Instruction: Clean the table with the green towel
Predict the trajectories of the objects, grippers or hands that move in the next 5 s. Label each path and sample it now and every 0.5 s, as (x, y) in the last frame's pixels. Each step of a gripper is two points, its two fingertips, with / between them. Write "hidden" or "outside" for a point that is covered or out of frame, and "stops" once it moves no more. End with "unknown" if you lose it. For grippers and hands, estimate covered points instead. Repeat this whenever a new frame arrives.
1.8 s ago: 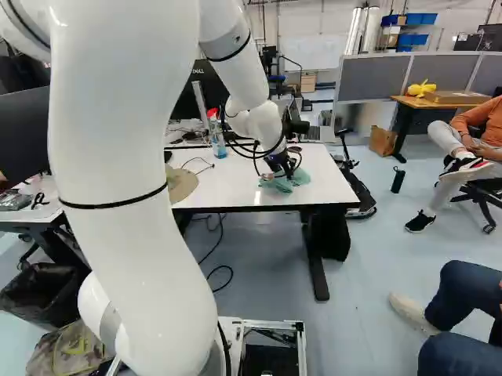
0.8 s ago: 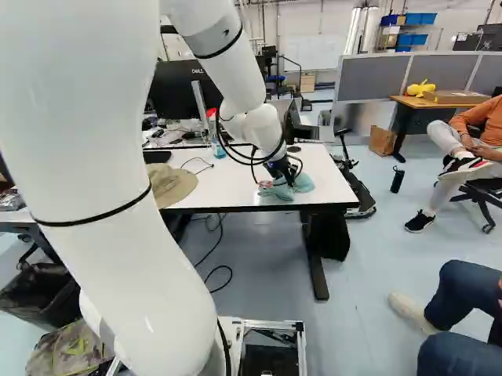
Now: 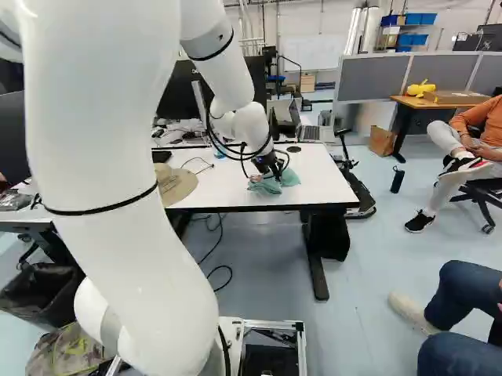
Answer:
green towel: (274, 181) (279, 175) (283, 179) (287, 183) (288, 186) (276, 185) (271, 181) (269, 181) (263, 184) (260, 186) (271, 181)
black robot gripper: (275, 181)/(280, 180) (282, 175)/(285, 175) (285, 179)/(289, 178) (289, 183)/(293, 182) (290, 186)/(294, 185) (279, 185)/(283, 185) (273, 181)/(277, 180) (271, 179)/(275, 179) (266, 182)/(269, 181) (263, 183)/(267, 183) (274, 179)/(278, 178)

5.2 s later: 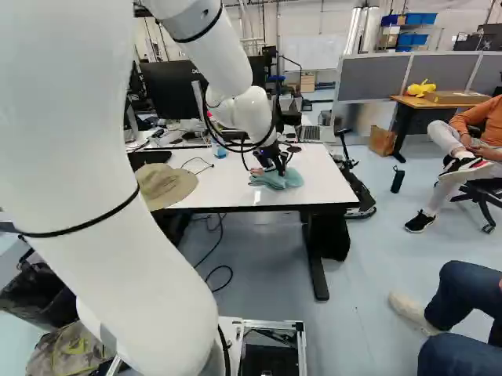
green towel: (276, 179) (281, 175) (283, 176) (286, 179) (289, 181) (289, 182) (289, 182) (293, 181) (299, 183) (293, 185) (293, 183)
black robot gripper: (279, 176)/(284, 175) (284, 173)/(287, 172) (286, 175)/(289, 174) (289, 178)/(293, 177) (291, 180)/(295, 179) (291, 181)/(295, 180) (291, 181)/(295, 180) (295, 179)/(299, 178) (301, 182)/(305, 181) (295, 185)/(299, 184) (295, 182)/(299, 181)

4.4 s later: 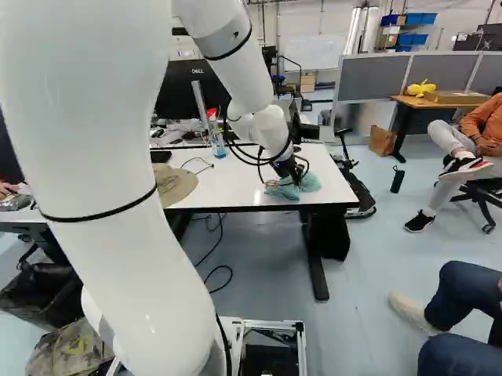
green towel: (293, 186) (293, 183) (293, 181) (295, 179) (292, 182) (289, 186) (285, 184) (281, 182) (273, 181) (272, 179) (279, 175)
black robot gripper: (295, 186)/(299, 185) (295, 183)/(299, 182) (295, 179)/(299, 179) (298, 178)/(301, 177) (295, 181)/(299, 180) (292, 185)/(296, 184) (288, 183)/(292, 182) (284, 179)/(288, 179) (277, 177)/(281, 177) (276, 175)/(280, 174) (283, 171)/(287, 171)

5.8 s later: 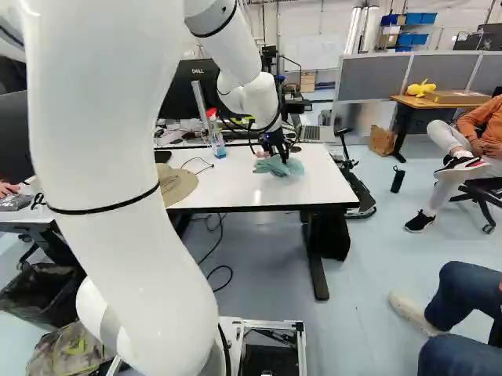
green towel: (279, 166) (268, 163) (257, 162) (245, 161) (234, 161) (224, 161) (220, 168) (220, 174) stops
black robot gripper: (282, 164)/(286, 163) (271, 161)/(275, 160) (260, 159)/(264, 159) (248, 158)/(252, 157) (237, 157)/(241, 157) (226, 157)/(230, 157) (214, 158)/(228, 157) (204, 158)/(232, 156) (197, 157)/(236, 154) (198, 157)/(238, 155) (200, 159)/(241, 158)

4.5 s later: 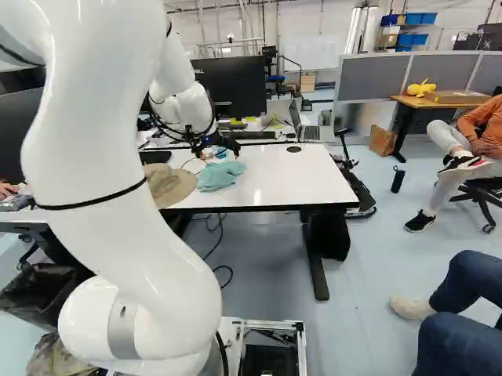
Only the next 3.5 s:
black robot gripper: (198, 157)/(238, 155) (200, 159)/(241, 158) (203, 161)/(245, 161) (207, 167)/(249, 167) (206, 174)/(251, 174) (205, 180)/(251, 179) stops

